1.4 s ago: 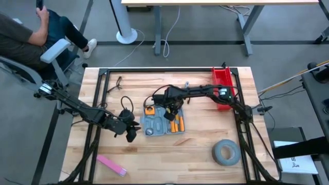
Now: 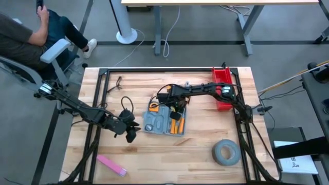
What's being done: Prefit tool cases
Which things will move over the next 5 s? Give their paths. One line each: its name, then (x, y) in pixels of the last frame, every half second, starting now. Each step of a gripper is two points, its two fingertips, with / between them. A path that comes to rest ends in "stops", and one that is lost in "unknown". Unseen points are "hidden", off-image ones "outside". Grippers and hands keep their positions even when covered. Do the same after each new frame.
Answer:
grey tool case: (164, 119) (166, 119) (168, 119) (169, 119) (169, 119) (169, 119) (169, 119) (170, 118) (171, 118) (171, 116) (171, 115)
robot's right gripper: (182, 110)/(182, 109) (180, 112)/(180, 111) (186, 112)/(187, 110) (190, 113)/(190, 112) (188, 113)/(188, 111) (189, 118)/(186, 112) (191, 120)/(187, 113) (195, 118)/(191, 112) (194, 118)/(191, 113) (194, 116)/(192, 113) (192, 114)/(191, 113)

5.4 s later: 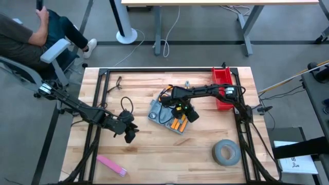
grey tool case: (171, 114) (171, 114) (171, 114) (171, 114) (172, 112) (174, 107) (174, 109) (172, 115) stops
orange-handled screwdriver: (177, 119) (177, 119) (177, 119) (177, 119) (177, 118) (176, 113) (175, 116) (174, 122) (172, 120) (169, 106) (169, 101)
orange and black hex key set: (170, 88) (170, 88) (170, 88) (170, 88) (171, 87) (176, 81) (178, 78) stops
robot's right gripper: (190, 113)/(189, 113) (191, 116)/(188, 112) (193, 114)/(190, 110) (194, 115)/(191, 111) (194, 114)/(192, 112) (194, 114)/(193, 113) (194, 117)/(193, 116) (191, 122)/(191, 121) (186, 118)/(186, 118) (181, 102)/(181, 101) (181, 89)/(181, 88)

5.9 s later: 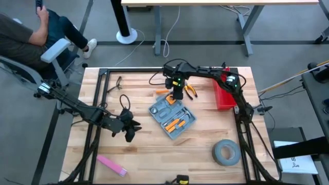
orange-handled screwdriver: (168, 91) (167, 84) (164, 84) (160, 84) (157, 84) (158, 86) stops
robot's left gripper: (140, 125)/(142, 128) (140, 125)/(142, 128) (140, 124)/(141, 128) (140, 124)/(141, 128) (140, 124)/(141, 128) (140, 124)/(141, 128) (140, 124)/(141, 128) (140, 125)/(141, 129) (137, 127)/(138, 131) stops
robot's right gripper: (176, 92)/(176, 92) (174, 87)/(174, 86) (172, 87)/(172, 86) (167, 86)/(167, 85) (161, 86)/(162, 86) (163, 88)/(163, 86) (167, 92)/(167, 88) (163, 105)/(162, 101) (162, 118)/(161, 114) (158, 118)/(158, 115) (161, 123)/(160, 120)

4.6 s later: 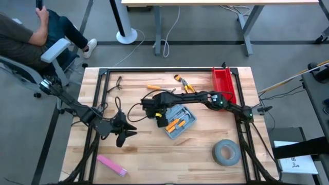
grey tool case: (172, 116) (175, 121) (173, 127) stops
orange-handled hammer: (176, 121) (179, 123) (180, 129) stops
robot's left gripper: (136, 129)/(137, 133) (136, 129)/(136, 133) (136, 129)/(136, 133) (136, 129)/(136, 133) (136, 129)/(136, 133) (141, 127)/(142, 131) (149, 122)/(150, 127) (152, 121)/(154, 125) (156, 121)/(157, 125) stops
robot's right gripper: (159, 117)/(158, 113) (161, 126)/(160, 122) (164, 139)/(162, 136) (169, 131)/(168, 128) (179, 122)/(178, 119) (186, 122)/(187, 119) (189, 121)/(190, 118) (188, 120)/(189, 118) (189, 120)/(189, 118) (188, 118)/(189, 116) (186, 118)/(187, 116)

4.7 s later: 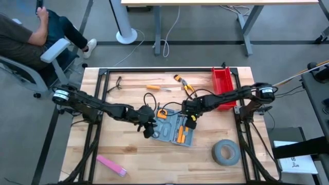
orange-handled hammer: (181, 129) (181, 128) (179, 128) (178, 128) (175, 128) (171, 128) stops
robot's left gripper: (156, 122)/(157, 126) (156, 122)/(157, 126) (155, 123)/(156, 127) (155, 123)/(156, 127) (155, 123)/(156, 127) (155, 123)/(156, 127) (154, 122)/(155, 126) (154, 125)/(155, 129) (149, 124)/(150, 128) (142, 122)/(142, 125) (135, 120)/(136, 124)
robot's right gripper: (188, 118)/(189, 116) (186, 116)/(186, 116) (186, 116)/(186, 116) (181, 114)/(181, 114) (179, 115)/(179, 115) (177, 115)/(177, 115) (178, 116)/(179, 115) (175, 120)/(175, 116) (175, 124)/(174, 120) (175, 128)/(173, 123) (174, 134)/(171, 129)

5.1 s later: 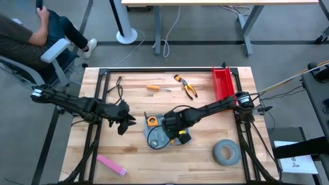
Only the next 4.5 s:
orange-handled hammer: (172, 128) (172, 128) (170, 128) (169, 127) (168, 120) (163, 99) (161, 89) stops
robot's left gripper: (135, 120)/(136, 123) (135, 120)/(136, 123) (135, 120)/(136, 124) (135, 120)/(136, 124) (135, 120)/(136, 124) (136, 118)/(137, 122) (137, 115)/(138, 119) (140, 115)/(141, 118) stops
robot's right gripper: (174, 133)/(171, 128) (175, 134)/(171, 130) (173, 131)/(170, 128) (172, 130)/(171, 129) (170, 124)/(169, 123) (167, 103)/(167, 101) (164, 95)/(164, 93) (160, 95)/(160, 94) (160, 93)/(160, 92) (162, 92)/(163, 91)

